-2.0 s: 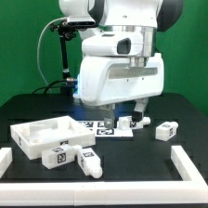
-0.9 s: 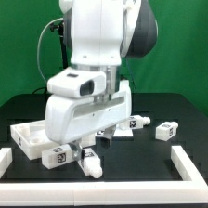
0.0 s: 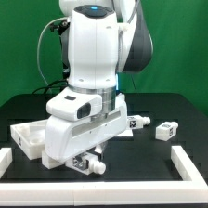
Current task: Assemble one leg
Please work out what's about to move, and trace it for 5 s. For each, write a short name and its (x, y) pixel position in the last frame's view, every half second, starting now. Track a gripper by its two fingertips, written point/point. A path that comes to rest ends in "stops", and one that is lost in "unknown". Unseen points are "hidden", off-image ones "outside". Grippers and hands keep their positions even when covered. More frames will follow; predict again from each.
white table leg: (85, 163) (97, 140) (105, 131) (113, 125) (120, 120) (120, 124) (118, 132) stops
gripper: (85, 167)/(95, 162) (93, 155)/(102, 150) (106, 129)/(115, 125) (114, 121)/(123, 118) (122, 122)/(131, 120) (119, 131)/(127, 128) (118, 135)/(126, 133) (105, 126)/(122, 120) (83, 114)/(103, 107) (82, 114)/(101, 107) (65, 124)/(83, 116)

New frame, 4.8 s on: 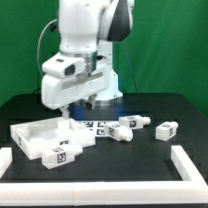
white table leg: (61, 156) (61, 156) (61, 156) (162, 169) stops
white square tabletop: (52, 136) (52, 136) (54, 138) (56, 139) stops
gripper: (70, 117)/(88, 109) (66, 128)/(83, 119) (73, 124)/(76, 123) (74, 124)/(75, 123) (74, 124)/(75, 123) (67, 116)/(83, 109) (96, 121)/(119, 114) (96, 125)/(119, 118) (115, 143)/(142, 133) (120, 143)/(147, 132) (129, 161)/(156, 151)

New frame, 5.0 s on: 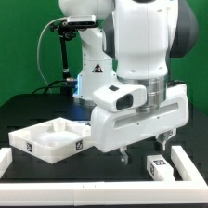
white table leg: (161, 169) (161, 169) (161, 169) (160, 170) (153, 143) (155, 135) (140, 117) (125, 111) (111, 109) (98, 107) (94, 111)
gripper: (129, 161)/(156, 151) (141, 165)/(167, 155) (141, 170)/(168, 159) (145, 169)/(161, 162) (140, 145)/(151, 141) (146, 131)/(157, 128) (138, 117)/(149, 115) (123, 108)/(134, 106) (109, 106)/(119, 104) (85, 102)/(94, 100) (85, 112)/(94, 110)

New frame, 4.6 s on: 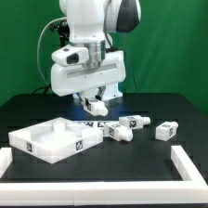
white table leg: (95, 107) (94, 112) (94, 118) (87, 114) (77, 103) (73, 105) (82, 103) (90, 103) (132, 96) (135, 95) (160, 83)
gripper: (87, 105)/(96, 102) (85, 114)/(94, 112) (85, 118)/(94, 116) (85, 119)/(94, 116) (70, 102)/(79, 99) (63, 105)/(71, 101) (69, 103)/(76, 99) (82, 103)/(87, 99) (121, 95)/(122, 94) (127, 95)/(127, 93) (153, 82)/(151, 82)

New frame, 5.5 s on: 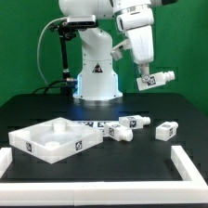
white table leg: (155, 81) (120, 89) (112, 93) (70, 99) (59, 102) (41, 114) (32, 121) (32, 124) stops
gripper: (148, 80)/(147, 79) (106, 91)/(106, 89) (103, 93)/(103, 91) (59, 99)/(59, 97) (49, 102)/(49, 100) (26, 114)/(27, 110) (24, 124)/(24, 120) (23, 126)/(24, 118) (31, 113)/(37, 104) (47, 118)/(58, 109) (46, 118)/(58, 109)

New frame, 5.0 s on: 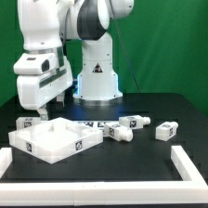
white square tabletop: (56, 139) (56, 139) (56, 139) (54, 140) (54, 143) (62, 146) (69, 148) (68, 156) (72, 161) (84, 164) (95, 166)
gripper: (46, 118)/(58, 109) (56, 125)/(74, 115) (66, 134)/(83, 124) (69, 136)/(82, 129) (75, 133)/(76, 132) (86, 131)/(87, 130) (88, 134)/(90, 133) (87, 136)/(88, 135) (92, 147)/(93, 146) (90, 150)/(91, 149) (99, 153)/(99, 152)

